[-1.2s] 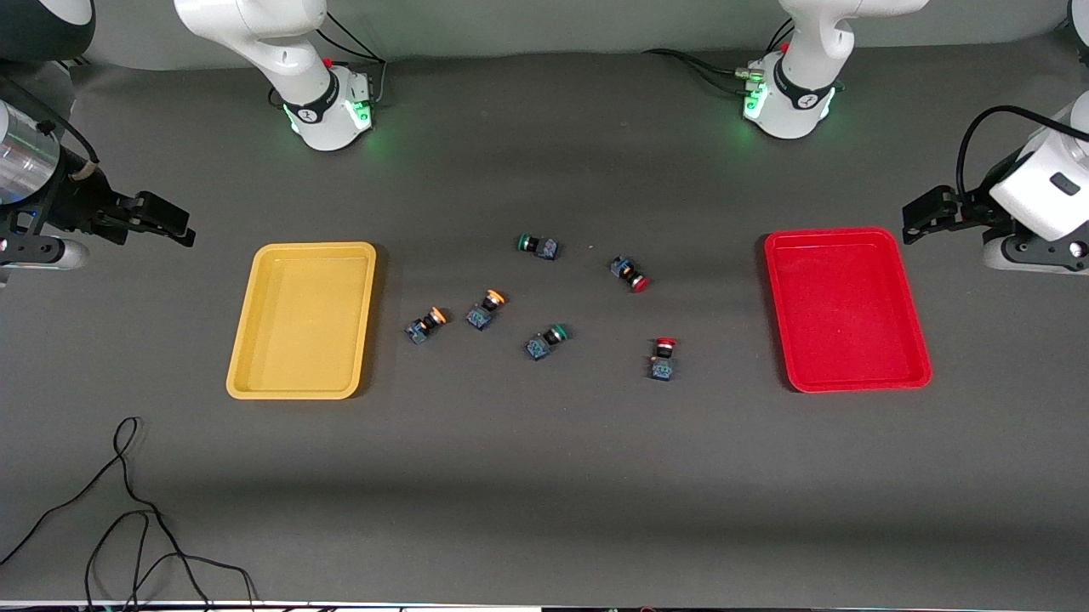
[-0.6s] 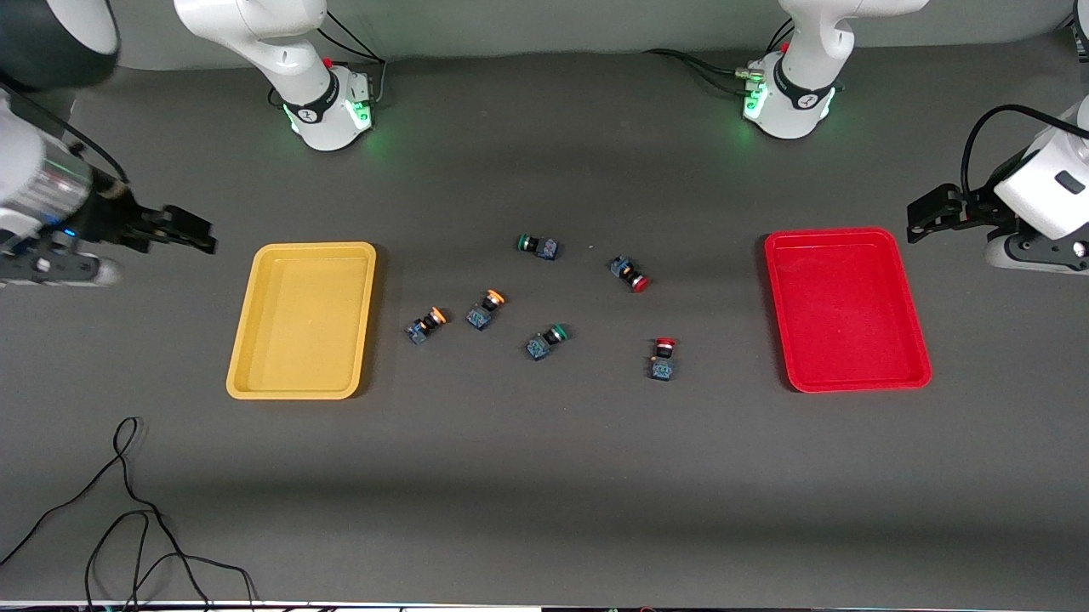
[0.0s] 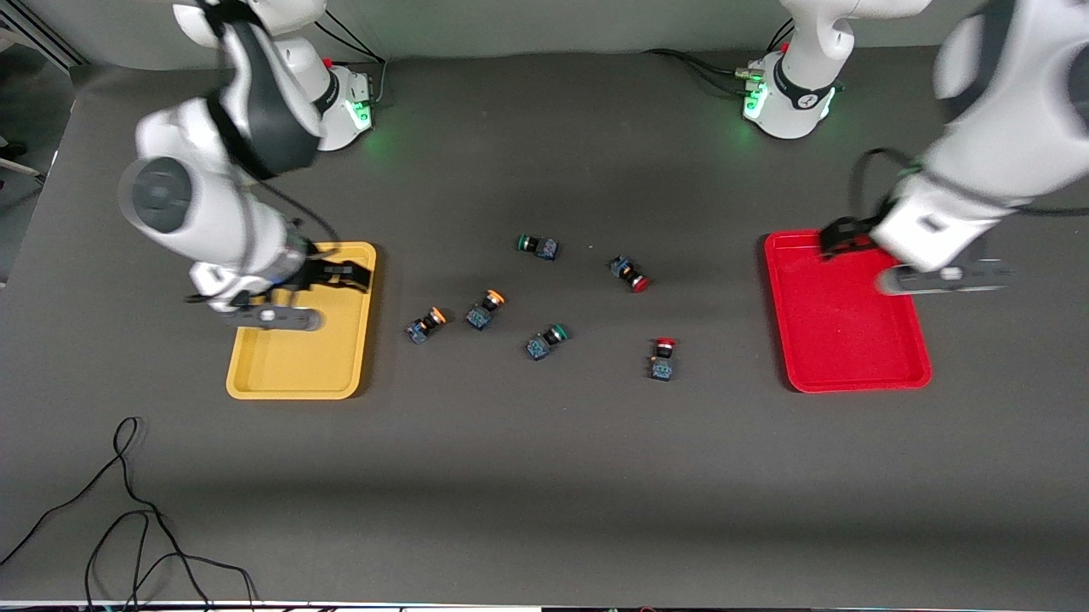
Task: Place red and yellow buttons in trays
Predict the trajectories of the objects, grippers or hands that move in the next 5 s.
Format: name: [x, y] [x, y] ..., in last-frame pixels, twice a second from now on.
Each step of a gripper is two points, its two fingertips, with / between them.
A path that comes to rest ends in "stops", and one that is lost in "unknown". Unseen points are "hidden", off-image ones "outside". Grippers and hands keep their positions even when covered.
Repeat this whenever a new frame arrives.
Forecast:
yellow-capped push button: [425, 323] [425, 323] [425, 323] [410, 318] [396, 314] [354, 302] [306, 289] [309, 290] [310, 291] [310, 291] hidden
yellow-capped push button: [485, 309] [485, 309] [485, 309] [485, 309] [485, 309] [485, 309] [485, 309] [485, 309] [485, 309] [485, 309] [450, 314]
red-capped push button: [630, 274] [630, 274] [630, 274] hidden hidden hidden hidden [863, 280] [847, 295] [822, 317] [817, 321]
robot's left gripper: [823, 256]/[887, 251] [665, 254]/[712, 229] [620, 247]/[661, 222] [614, 290]/[649, 266] [613, 291]/[639, 274] [620, 285]/[633, 278] [690, 262]/[709, 258] [846, 275]/[866, 273] [815, 315]/[832, 315] [809, 319]/[834, 319] [830, 305]/[884, 304]
robot's right gripper: [313, 286]/[365, 289] [362, 316]/[406, 329] [399, 317]/[437, 336] [405, 326]/[429, 339] [398, 323]/[410, 331] [313, 295]/[327, 302] [296, 286]/[313, 294] [282, 293]/[322, 307] [405, 299]/[448, 315] [453, 312]/[492, 330] [461, 314]/[489, 327]

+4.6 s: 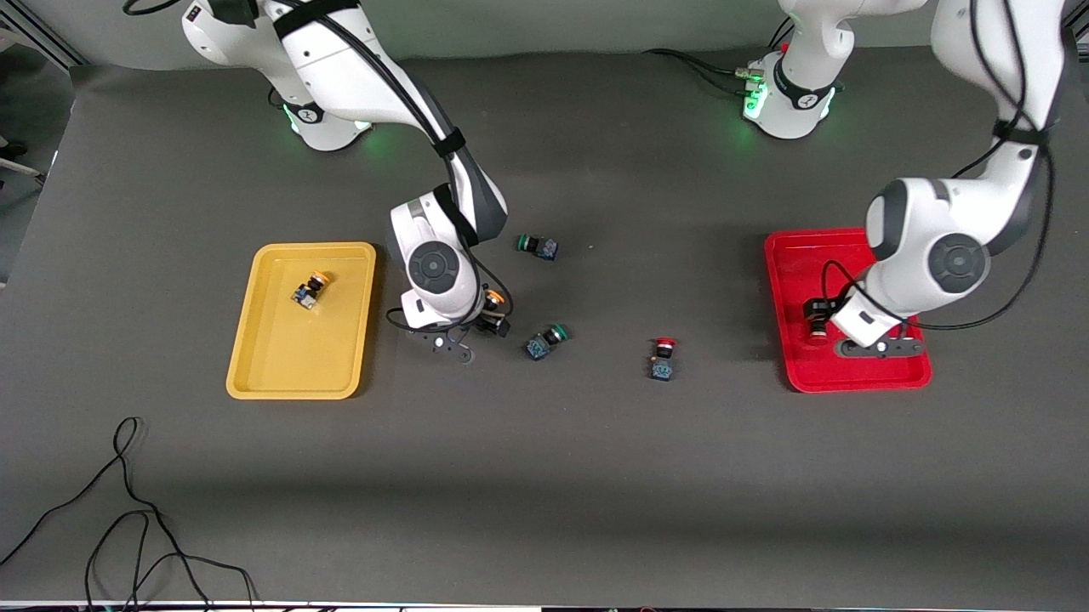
yellow-capped push button: [485, 309] [442, 315] [399, 320] [361, 333] [323, 349] stops
red-capped push button: [662, 359] [662, 359] [662, 359] hidden hidden hidden hidden [912, 325] [902, 323] [889, 321] [877, 320]
robot's left gripper: [812, 316]/[844, 315] [826, 306]/[881, 305] [709, 315]/[764, 318] [650, 362]/[697, 364] [640, 362]/[674, 362] [653, 358]/[672, 358] [741, 326]/[764, 322] [905, 322]/[927, 319] [871, 320]/[893, 318] [910, 301]/[964, 300] [962, 258]/[1031, 264]
robot's right gripper: [455, 312]/[493, 330] [465, 315]/[487, 326] [420, 327]/[439, 335] [288, 355]/[307, 359] [295, 361]/[320, 365] [237, 368]/[282, 372] [187, 330]/[239, 331] [138, 281]/[196, 277] [120, 270]/[178, 267] [110, 272]/[170, 269] [102, 249]/[163, 245]

